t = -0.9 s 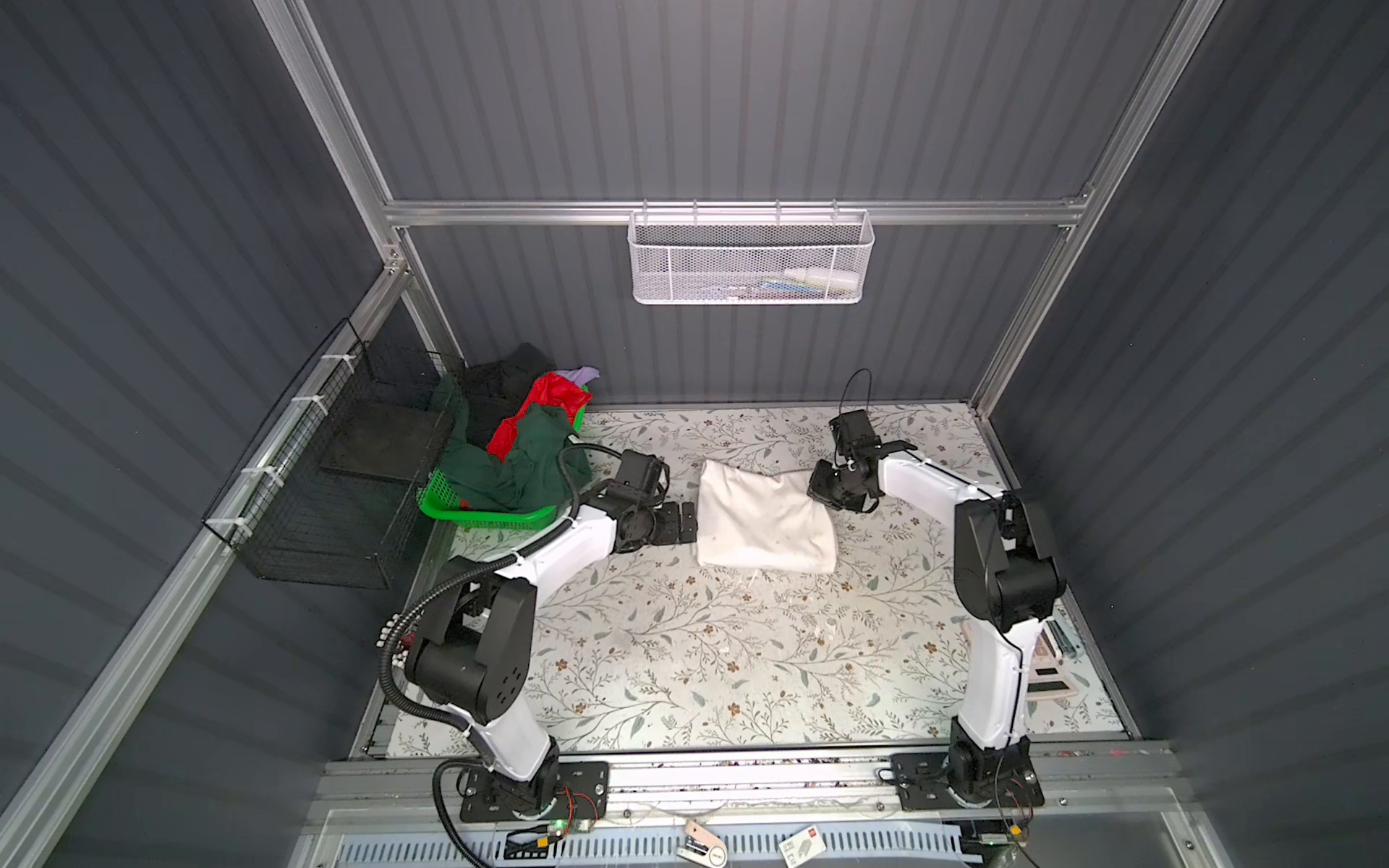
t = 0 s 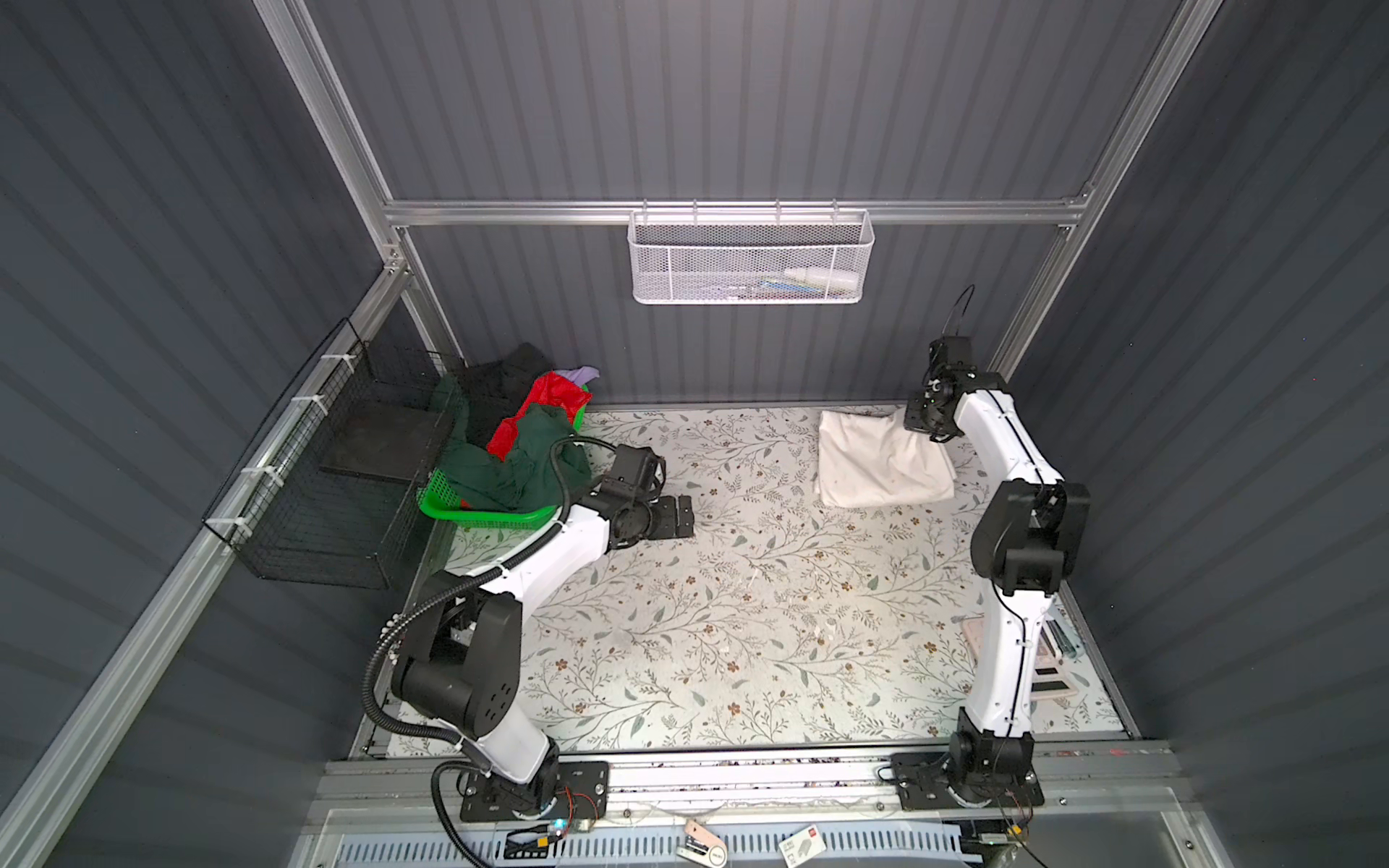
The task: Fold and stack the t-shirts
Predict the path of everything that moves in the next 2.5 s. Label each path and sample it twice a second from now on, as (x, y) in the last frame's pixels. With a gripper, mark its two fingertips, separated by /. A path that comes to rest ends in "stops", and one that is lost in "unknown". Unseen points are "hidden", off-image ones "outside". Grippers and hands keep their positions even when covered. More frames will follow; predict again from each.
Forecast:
folded white t-shirt: (881, 460) (899, 458) (916, 457) stops
robot's left gripper: (647, 525)/(696, 520) (649, 519)/(697, 515) (602, 515)/(655, 511) (518, 548)/(572, 537) (547, 542)/(598, 540) (539, 529)/(589, 525)
robot's right gripper: (923, 423)/(925, 423) (956, 410)/(990, 416) (909, 444)/(961, 459) (932, 508)/(984, 531) (938, 516)/(992, 536) (925, 503)/(977, 516)

